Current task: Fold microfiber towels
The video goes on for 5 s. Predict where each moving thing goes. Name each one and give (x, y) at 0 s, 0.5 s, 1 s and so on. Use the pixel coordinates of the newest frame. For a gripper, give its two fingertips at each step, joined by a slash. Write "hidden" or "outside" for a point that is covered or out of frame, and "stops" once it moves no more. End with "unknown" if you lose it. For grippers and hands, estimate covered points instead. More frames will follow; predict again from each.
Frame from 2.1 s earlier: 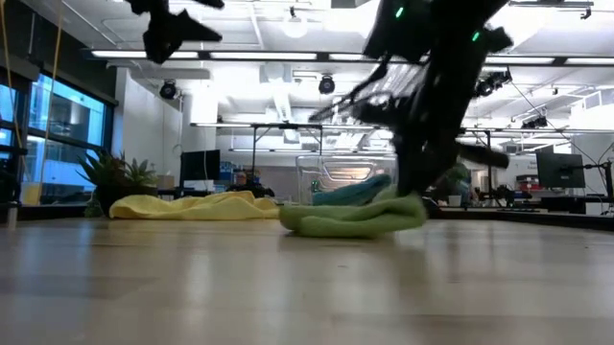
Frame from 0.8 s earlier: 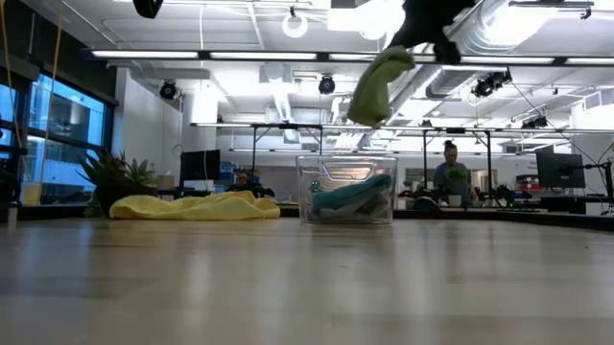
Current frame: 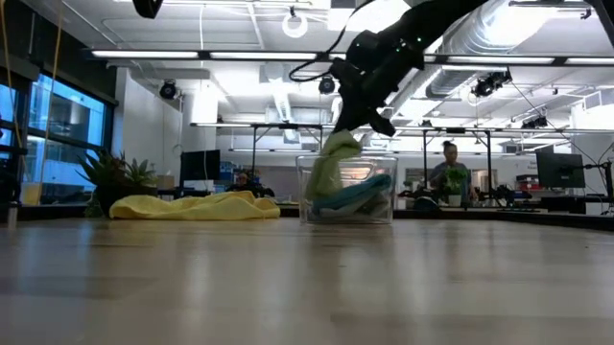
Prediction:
green microfiber towel: (329, 167) (339, 168) (353, 176) (353, 178) (353, 178) (353, 178) (353, 178) (353, 179) (353, 182) (351, 188) (351, 187)
robot's right gripper: (335, 133)/(335, 133) (349, 142)/(349, 142) (372, 157)/(372, 157) (368, 156)/(373, 158) (383, 136)/(399, 141) (388, 120)/(400, 130) (362, 133)/(363, 133) (368, 172)/(368, 172) (349, 190)/(349, 190) (334, 203)/(334, 203) (345, 197)/(345, 197)

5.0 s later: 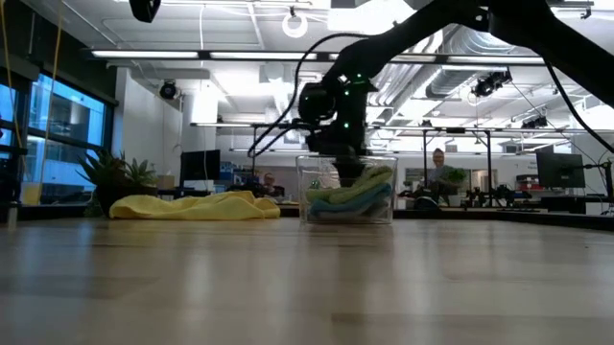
robot's right gripper: (345, 197)/(345, 197) (360, 172)/(360, 172) (359, 192)/(359, 192) (360, 209)/(360, 209) (330, 149)/(330, 149) (316, 69)/(316, 69) outside outside/(371, 8) (588, 111)/(580, 120) outside outside

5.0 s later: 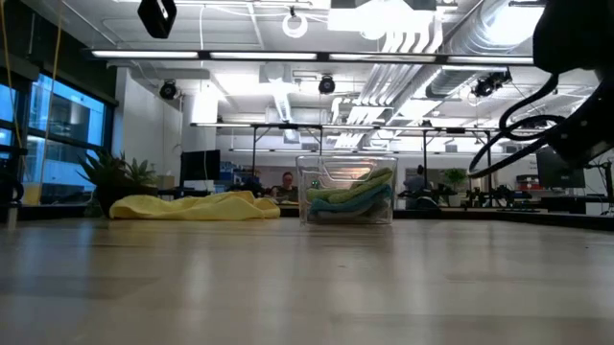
orange microfiber towel: hidden hidden hidden hidden (585, 180) (470, 123) (371, 139) (410, 148) (466, 173) stops
robot's left gripper: outside outside outside outside outside outside outside outside (332, 68)/(328, 36) (383, 156)/(375, 155) (381, 167)/(367, 172)
robot's right gripper: outside outside outside outside outside (421, 1)/(421, 1) outside outside (597, 15)/(597, 15) (574, 0)/(574, 0) (570, 0)/(570, 0)

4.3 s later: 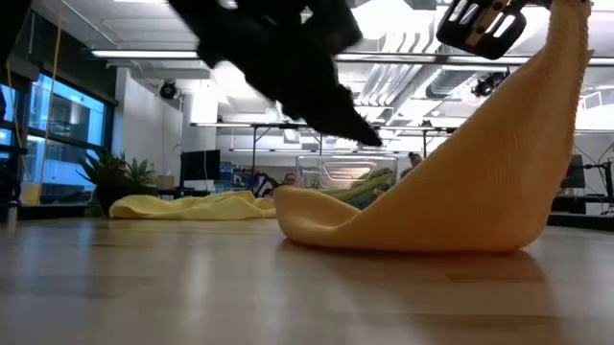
orange microfiber towel: (470, 174) (467, 174) (465, 173) (462, 172) (461, 171) (438, 162) (371, 133) (307, 121) (296, 180) (301, 213) (302, 223)
robot's left gripper: (380, 125)/(376, 116) (380, 163)/(367, 169) (392, 175)/(382, 181) (391, 180)/(384, 184) (385, 187)/(380, 190) (354, 169)/(354, 169) (282, 29)/(282, 29) outside (204, 77)/(204, 77) (155, 182)/(155, 182) (131, 203)/(131, 203)
robot's right gripper: (576, 6)/(576, 6) outside (565, 1)/(565, 1) (553, 7)/(553, 7) (547, 3)/(547, 3) outside outside (431, 22)/(431, 22) (435, 112)/(435, 112) (469, 171)/(469, 171) (495, 125)/(482, 147)

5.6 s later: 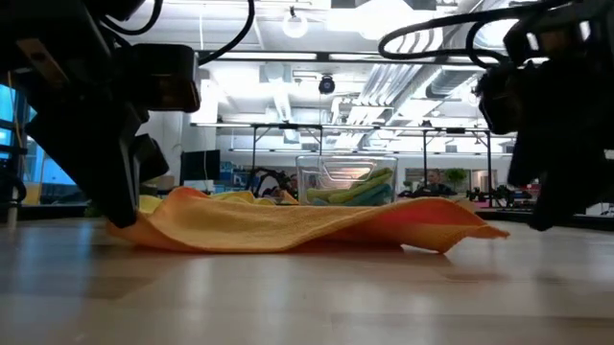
orange microfiber towel: (302, 224) (302, 223) (305, 221) (308, 219) (300, 161) (296, 118) (266, 120) (229, 131) (192, 142) (183, 150) (181, 158)
robot's left gripper: (128, 203)/(128, 203) (134, 196)/(134, 196) (136, 195)/(136, 195) (137, 194)/(137, 194) (100, 92)/(100, 92) outside outside outside outside outside (197, 5)/(197, 5)
robot's right gripper: (514, 186)/(534, 225) (477, 225)/(484, 255) (461, 209)/(462, 231) (470, 222)/(470, 223) (483, 138)/(483, 138) (446, 28)/(446, 28) (401, 4)/(401, 4) outside outside (399, 23)/(399, 23) (323, 81)/(331, 98)

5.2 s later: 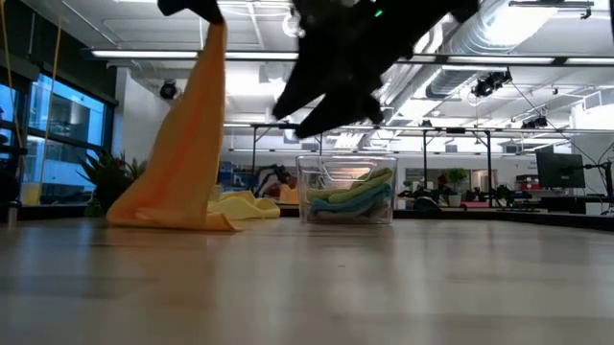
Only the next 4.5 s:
orange microfiber towel: (180, 161) (180, 160) (180, 160) (179, 159) (180, 159) (180, 157) (183, 155) (204, 138) (249, 111) (289, 98)
robot's left gripper: (217, 9)/(217, 9) (229, 18)/(229, 18) (222, 0)/(222, 0) outside outside outside outside outside outside outside
robot's right gripper: (280, 116)/(300, 134) (204, 200)/(234, 208) (169, 183)/(202, 196) (174, 199)/(201, 207) (179, 207)/(194, 211) (182, 205)/(187, 206) (190, 198)/(190, 198) (233, 154)/(233, 154) (330, 78)/(330, 78) (387, 11)/(387, 11)

